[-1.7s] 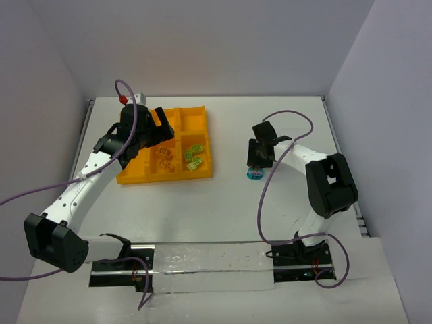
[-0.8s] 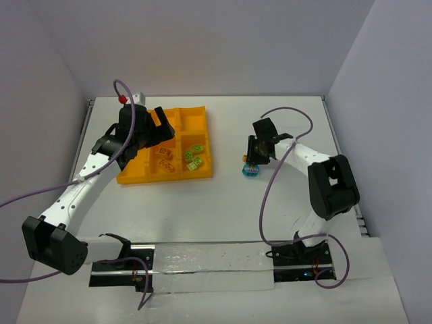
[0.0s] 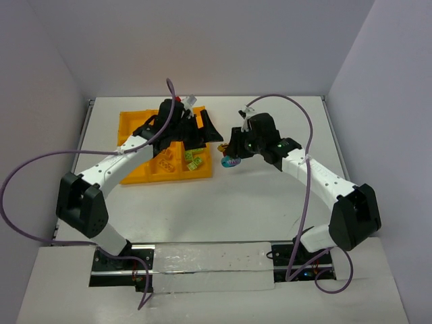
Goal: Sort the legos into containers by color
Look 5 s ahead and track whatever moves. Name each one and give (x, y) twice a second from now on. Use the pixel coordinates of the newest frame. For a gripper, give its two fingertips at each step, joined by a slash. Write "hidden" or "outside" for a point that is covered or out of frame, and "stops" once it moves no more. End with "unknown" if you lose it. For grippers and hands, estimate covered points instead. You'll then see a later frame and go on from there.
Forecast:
teal rounded lego with printed face: (231, 161) (230, 161) (230, 161) (228, 161) (219, 146) (216, 139) (217, 138) (216, 137) (215, 137) (215, 142) (214, 143)
red square lego: (227, 154) (227, 154) (226, 154) (224, 153) (213, 139) (209, 131) (210, 131) (209, 129) (208, 129) (204, 130) (188, 127)
yellow lego with black stripes: (225, 147) (224, 147) (223, 147) (220, 147) (210, 133) (206, 125) (207, 124) (206, 123) (205, 123) (201, 124) (184, 121)
robot's left gripper: (206, 145)/(222, 139) (218, 151)/(230, 144) (224, 149)/(229, 146) (221, 150)/(226, 147) (206, 131)/(211, 128) (205, 130)/(207, 126) (206, 127)/(207, 124) (205, 128)/(207, 124) (204, 126)/(206, 122) (199, 128)/(201, 124) (189, 125)/(192, 121)
robot's right gripper: (225, 152)/(233, 151) (225, 152)/(232, 150) (224, 152)/(231, 150) (222, 150)/(238, 146) (228, 149)/(242, 150) (223, 143)/(229, 142) (218, 141)/(222, 142) (215, 138)/(217, 139) (214, 136)/(214, 138) (215, 141)/(217, 142) (219, 146)/(223, 147)

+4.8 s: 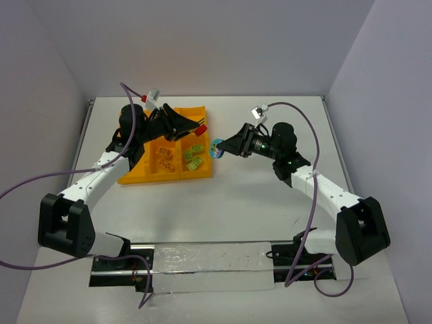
teal rounded lego with printed face: (217, 148) (210, 132) (198, 120) (190, 115) (186, 119) (191, 120) hidden hidden (194, 122) hidden hidden
red square lego: (200, 130) (162, 120) (151, 128) (151, 130) (148, 133) (147, 134) (156, 132) (167, 131) stops
yellow lego with black stripes: (197, 125) (158, 113) (148, 122) (147, 124) (144, 127) (144, 128) (153, 127) (164, 126) (167, 123) stops
robot's left gripper: (196, 127)/(198, 124) (153, 116)/(158, 111) (144, 128)/(149, 123) (144, 128)/(150, 124) (140, 131)/(146, 127) (139, 132)/(146, 127) (149, 131)/(154, 126) (165, 129)/(166, 126) (166, 125)/(166, 123) stops
robot's right gripper: (217, 145)/(221, 145) (210, 129)/(217, 129) (194, 116)/(202, 117) (186, 111)/(194, 112) (178, 119)/(186, 118) (184, 117)/(194, 116) (181, 116)/(197, 115) (181, 130)/(191, 126) (177, 132)/(184, 129) (168, 134)/(174, 133) (164, 135)/(168, 134)

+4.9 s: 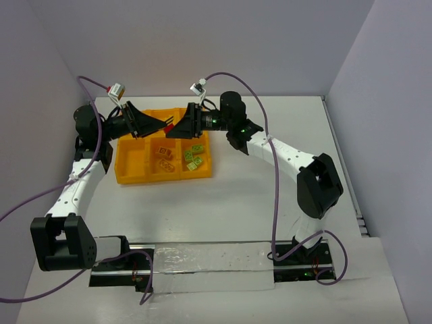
red square lego: (169, 128) (169, 130) (169, 133) (171, 138) (174, 148) hidden hidden (130, 162) (136, 161) stops
yellow lego with black stripes: (166, 122) (167, 123) (168, 126) (170, 129) (160, 112) (120, 86) (114, 85) (116, 89) (117, 95) (151, 127) (160, 142)
robot's left gripper: (165, 124)/(166, 123) (165, 125)/(166, 124) (166, 128)/(166, 127) (167, 130)/(168, 129) (156, 113)/(158, 111) (115, 91)/(120, 87) (111, 92)/(116, 88) (112, 96)/(118, 92) (111, 101)/(117, 97) (149, 132)/(155, 127) (156, 147)/(165, 141)
robot's right gripper: (166, 135)/(169, 134) (163, 134)/(165, 134) (164, 138)/(166, 137) (167, 143)/(169, 142) (170, 153)/(173, 152) (142, 140)/(149, 139) (130, 151)/(137, 150) (124, 152)/(137, 149) (145, 153)/(161, 147) (214, 149)/(233, 145) (227, 149)/(248, 146)

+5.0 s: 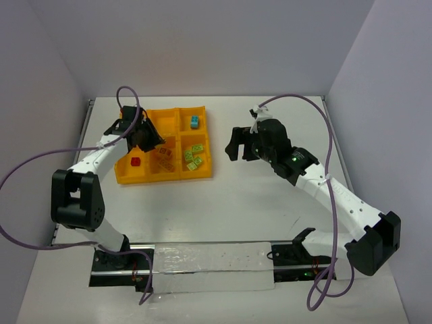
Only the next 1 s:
yellow lego with black stripes: (159, 141) (171, 157) (171, 157)
robot's left gripper: (158, 146)/(164, 142) (152, 147)/(168, 137) (132, 119)/(151, 109)
robot's right gripper: (227, 148)/(248, 146) (227, 149)/(248, 146) (242, 144)/(266, 145)

